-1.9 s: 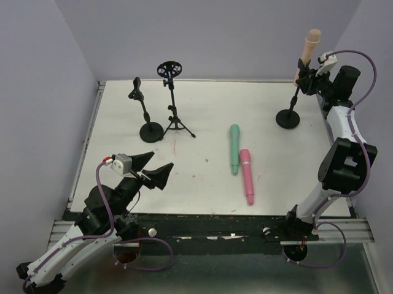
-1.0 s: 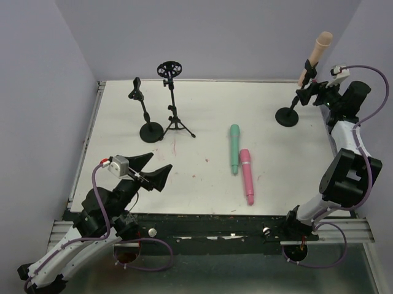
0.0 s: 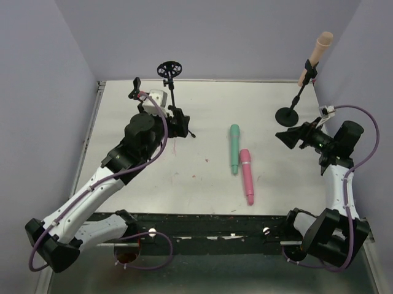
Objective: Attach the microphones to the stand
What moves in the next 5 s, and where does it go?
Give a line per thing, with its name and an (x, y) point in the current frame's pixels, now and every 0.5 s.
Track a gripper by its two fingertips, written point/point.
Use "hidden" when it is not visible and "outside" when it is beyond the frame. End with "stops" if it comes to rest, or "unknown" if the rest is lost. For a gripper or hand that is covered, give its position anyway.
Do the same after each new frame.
black tripod stand with ring mount: (173, 100) (173, 100) (173, 100) (174, 99) (175, 99) (184, 113) (196, 125) (207, 138) (211, 141) stops
robot's left gripper: (165, 113)/(188, 117) (168, 105)/(187, 105) (171, 98)/(181, 99) (171, 91)/(178, 92) (174, 92)/(176, 92) (191, 109)/(192, 110) (209, 137)/(209, 139) (208, 135)/(211, 142) (187, 127)/(201, 144) (162, 136)/(180, 153) (156, 146)/(174, 161)
robot's right gripper: (277, 133)/(288, 129) (277, 134)/(287, 129) (277, 134)/(287, 129) (276, 134)/(286, 129) (276, 134)/(286, 129) (276, 134)/(286, 130) (276, 134)/(286, 130) (276, 135)/(285, 130) (276, 136)/(285, 131) (267, 139)/(277, 131) (243, 159)/(257, 153)

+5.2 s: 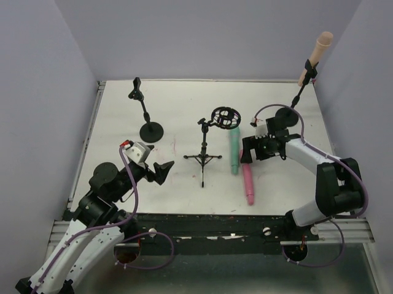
pink microphone: (247, 176) (250, 175) (254, 175) (258, 172) (261, 167) (265, 144) (268, 111) (252, 78) (242, 83) (236, 91) (233, 102)
robot's right gripper: (241, 161)/(257, 157) (243, 158)/(259, 155) (246, 157)/(262, 154) (250, 156)/(259, 155) (253, 137)/(262, 136) (259, 126)/(268, 125) (269, 76)/(280, 74) (250, 46)/(258, 43) (232, 40)/(240, 35) (224, 60)/(231, 55) (227, 78)/(234, 73)

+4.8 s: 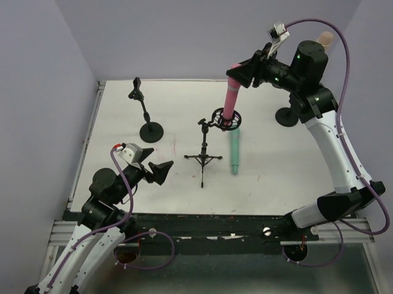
black tripod stand with ring mount: (211, 142) (212, 146) (212, 147) (212, 147) (212, 147) (213, 147) (180, 142) (137, 137) (107, 126) (104, 105) (106, 100)
pink microphone: (232, 97) (232, 111) (230, 123) (229, 127) (229, 127) (232, 129) (188, 122) (132, 113) (93, 99) (95, 76) (101, 71)
robot's left gripper: (154, 149)/(173, 161) (155, 148)/(173, 160) (172, 147)/(187, 159) (188, 139)/(200, 156) (205, 135)/(214, 152) (211, 140)/(211, 141) (180, 140)/(180, 140) (124, 129)/(124, 129) (100, 118)/(100, 118) (98, 90)/(98, 90) (101, 91)/(103, 91)
robot's right gripper: (226, 72)/(234, 66) (225, 97)/(231, 91) (237, 111)/(249, 95) (246, 145)/(256, 132) (247, 145)/(256, 130) (246, 145)/(256, 130) (246, 145)/(256, 130) (246, 145)/(255, 131) (246, 145)/(255, 131) stops

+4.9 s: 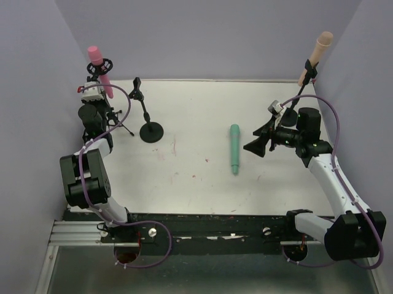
black round-base microphone stand: (146, 113) (146, 113) (146, 113) (146, 113) (146, 113) (165, 120) (183, 126) (202, 133) (205, 140) stops
robot's left gripper: (102, 90)/(102, 90) (97, 94)/(106, 93) (81, 108)/(103, 101) (108, 96)/(128, 92) (122, 83)/(144, 81) (132, 84)/(142, 85) (145, 85)/(148, 86) (200, 99)/(203, 101) (214, 109)/(218, 115) (190, 95)/(209, 111) (151, 137)/(170, 142)
robot's right gripper: (244, 146)/(253, 133) (244, 146)/(253, 133) (245, 146)/(254, 132) (245, 146)/(254, 131) (245, 146)/(254, 132) (245, 146)/(254, 132) (245, 146)/(254, 132) (245, 146)/(254, 132) (244, 146)/(253, 133) (243, 148)/(253, 136) (232, 150)/(247, 144)

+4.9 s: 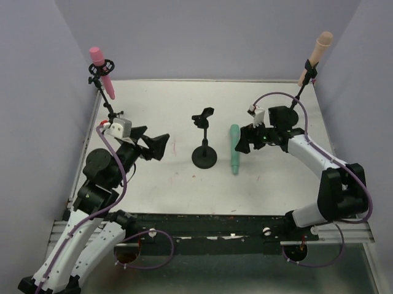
green microphone: (235, 148) (237, 147) (243, 143) (255, 120) (257, 103) (258, 105) (256, 106) (255, 112) (261, 117) (264, 116) (266, 107)
robot's left gripper: (148, 126)/(169, 133) (153, 152)/(169, 154) (174, 162)/(184, 165) (202, 169)/(207, 181) (242, 129)/(258, 137) (256, 124)/(271, 129) (260, 128)/(265, 130) (253, 136)/(257, 140) (257, 140)/(260, 145) (260, 136)/(263, 141) (249, 132)/(258, 145)
robot's right gripper: (236, 148)/(249, 141) (230, 151)/(244, 149) (237, 149)/(244, 148) (251, 128)/(256, 125) (253, 113)/(255, 109) (254, 113)/(255, 110) (254, 117)/(256, 111) (255, 111)/(254, 97) (256, 110)/(253, 96) (254, 114)/(252, 107) (255, 112)/(252, 107)

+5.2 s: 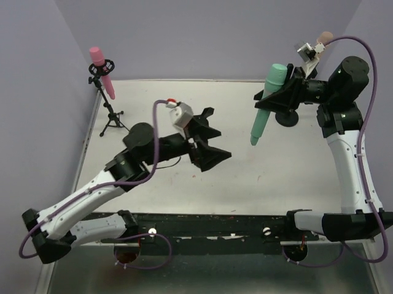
green microphone: (268, 103) (253, 112) (249, 123) (249, 125) (249, 124) (249, 124) (248, 125) (248, 125) (248, 125) (247, 121) (227, 103)
robot's left gripper: (221, 132)/(231, 151) (177, 135)/(192, 154) (187, 114)/(201, 133) (197, 113)/(208, 131) (199, 115)/(207, 127) (200, 116)/(207, 127) (196, 114)/(208, 133) (198, 113)/(207, 127) (197, 112)/(208, 129) (200, 118)/(204, 123) (199, 119)/(202, 125)
robot's right gripper: (255, 103)/(254, 96) (239, 107)/(241, 101) (238, 127)/(239, 119) (238, 127)/(239, 119) (238, 127)/(239, 119) (238, 127)/(239, 119) (237, 127)/(238, 120) (237, 127)/(238, 120) (237, 128)/(238, 120) (237, 128)/(238, 121) (216, 106)/(217, 97)

